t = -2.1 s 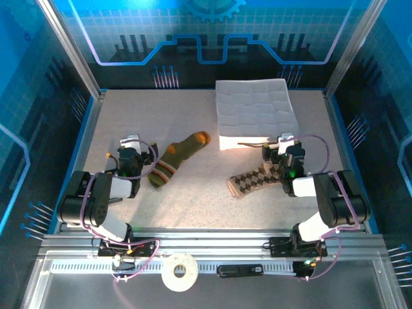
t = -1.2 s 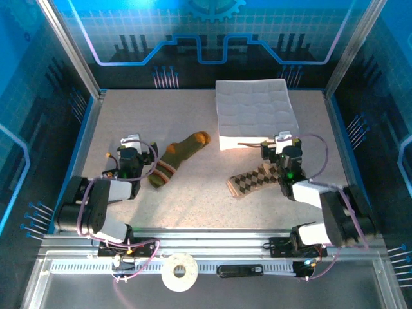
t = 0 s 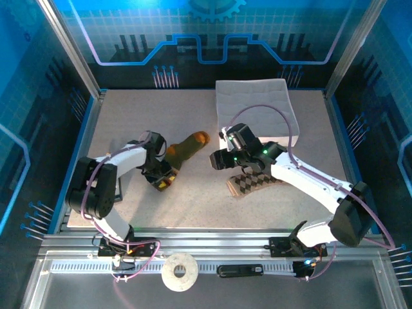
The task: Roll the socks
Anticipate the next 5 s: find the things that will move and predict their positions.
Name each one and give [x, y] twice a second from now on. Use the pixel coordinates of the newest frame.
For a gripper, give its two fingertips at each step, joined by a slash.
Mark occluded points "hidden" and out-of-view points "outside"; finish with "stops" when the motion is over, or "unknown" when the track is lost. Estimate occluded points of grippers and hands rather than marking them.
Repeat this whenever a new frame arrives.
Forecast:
green and orange sock: [179, 158] [189, 162] [187, 162] [187, 162] [186, 163] [186, 164] [187, 164] [188, 162] stops
robot's left gripper: [165, 184]/[172, 180] [186, 183]/[191, 178] [176, 175]/[177, 173] [178, 191]/[179, 190] [178, 192]/[179, 191] [163, 183]/[167, 177] [162, 186]/[165, 180] [170, 188]/[172, 184] [175, 191]/[181, 180] [180, 185]/[183, 179] [179, 183]/[182, 179]
robot's right gripper: [214, 159]/[228, 155] [211, 183]/[219, 172] [192, 207]/[193, 194] [185, 197]/[186, 186] [185, 200]/[186, 192] [184, 197]/[184, 197] [188, 200]/[189, 200] [188, 191]/[188, 191] [189, 189]/[189, 189] [189, 189]/[189, 189] [195, 191]/[199, 185]

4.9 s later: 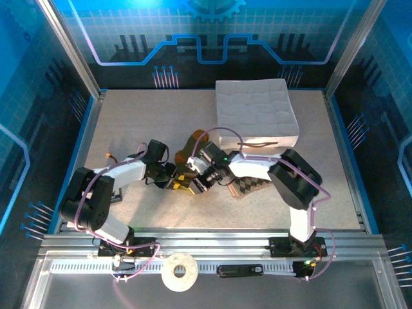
green and orange sock: [189, 160] [189, 160] [187, 158] [187, 159] [187, 161] [186, 163] [184, 165] [181, 168] stops
robot's left gripper: [179, 184]/[182, 179] [179, 183]/[182, 179] [177, 182]/[180, 177] [163, 181]/[167, 173] [169, 192]/[174, 183] [175, 192]/[178, 187] [172, 197]/[173, 196] [168, 199]/[169, 198] [168, 197]/[169, 196] [162, 195]/[168, 181] [158, 199]/[162, 188]
robot's right gripper: [192, 190]/[196, 186] [193, 202]/[192, 189] [186, 187]/[186, 187] [185, 188]/[186, 188] [185, 189]/[185, 189] [185, 190]/[185, 190] [190, 197]/[193, 189] [183, 208]/[181, 195] [177, 197]/[176, 195] [178, 196]/[178, 195] [178, 193]/[179, 193]

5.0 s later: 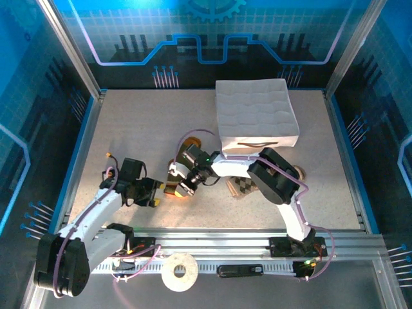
robot's left gripper: [159, 199]/[162, 188] [165, 196]/[168, 187] [167, 193]/[171, 184] [168, 194]/[171, 188] [170, 191]/[170, 191] [170, 191]/[170, 191] [167, 192]/[169, 189] [157, 201]/[162, 188] [164, 193]/[169, 181] [169, 190]/[170, 189] [167, 195]/[167, 194]
robot's right gripper: [178, 193]/[178, 193] [179, 192]/[179, 192] [179, 192]/[179, 192] [179, 192]/[179, 192] [185, 196]/[188, 192] [184, 203]/[182, 189] [179, 191]/[179, 191] [179, 190]/[179, 190] [178, 187]/[178, 187] [179, 189]/[180, 189] [189, 203]/[189, 189]

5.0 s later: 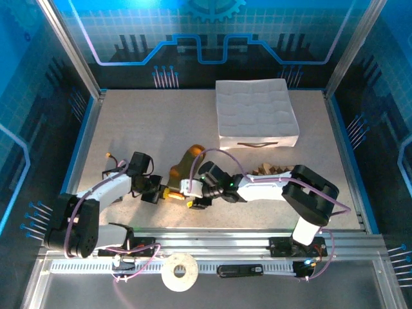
robot's left gripper: [167, 195]/[167, 194] [167, 195]/[167, 194] [161, 200]/[166, 189] [163, 195]/[167, 184] [170, 196]/[174, 190] [172, 194]/[175, 190] [173, 194]/[176, 190] [167, 193]/[173, 183] [165, 189]/[170, 175] [173, 190]/[178, 179] [175, 188]/[177, 185]
robot's right gripper: [189, 203]/[190, 189] [181, 199]/[179, 191] [180, 195]/[180, 195] [183, 194]/[183, 194] [185, 194]/[185, 194] [194, 202]/[196, 191] [182, 198]/[181, 188] [182, 190]/[182, 189] [184, 189]/[184, 188] [186, 185]/[186, 185] [186, 190]/[188, 186]

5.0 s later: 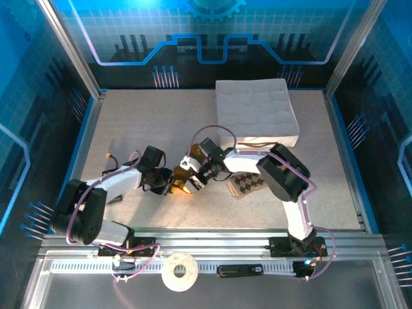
robot's left gripper: [175, 188]/[177, 185] [175, 188]/[177, 185] [171, 189]/[175, 182] [164, 183]/[170, 169] [172, 185]/[178, 173] [177, 182]/[177, 181] [173, 190]/[174, 190] [171, 192]/[173, 189] [160, 189]/[166, 174] [172, 188]/[177, 178] [175, 189]/[179, 183]
robot's right gripper: [186, 190]/[188, 186] [188, 201]/[188, 185] [184, 186]/[184, 185] [184, 184]/[184, 184] [186, 181]/[186, 181] [187, 184]/[189, 181] [186, 202]/[187, 189] [182, 190]/[182, 189] [184, 188]/[185, 187] [186, 185]/[186, 184] [189, 190]/[191, 185]

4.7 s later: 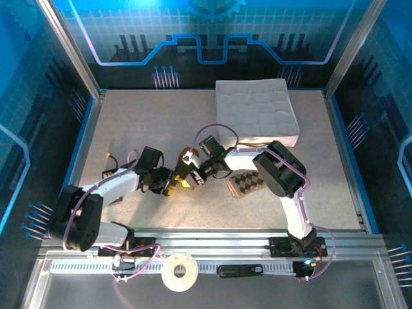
green and orange sock: [186, 169] [187, 172] [189, 174] [188, 172] [188, 169] [187, 172] [187, 175] [186, 178] [186, 176] [185, 174] [188, 173]
robot's left gripper: [173, 189]/[177, 180] [174, 190]/[178, 184] [174, 191]/[177, 185] [168, 192]/[176, 180] [168, 185]/[175, 171] [175, 186]/[182, 175] [180, 185]/[183, 181] [178, 194]/[180, 191] [178, 193]/[180, 190] [170, 193]/[180, 177] [173, 187]/[178, 176]
robot's right gripper: [186, 185]/[186, 184] [193, 198]/[195, 186] [184, 194]/[184, 183] [185, 185]/[185, 185] [190, 183]/[190, 182] [191, 181]/[191, 181] [190, 184]/[191, 181] [189, 198]/[191, 185] [187, 198]/[188, 188] [188, 190]/[188, 188] [191, 186]/[191, 185]

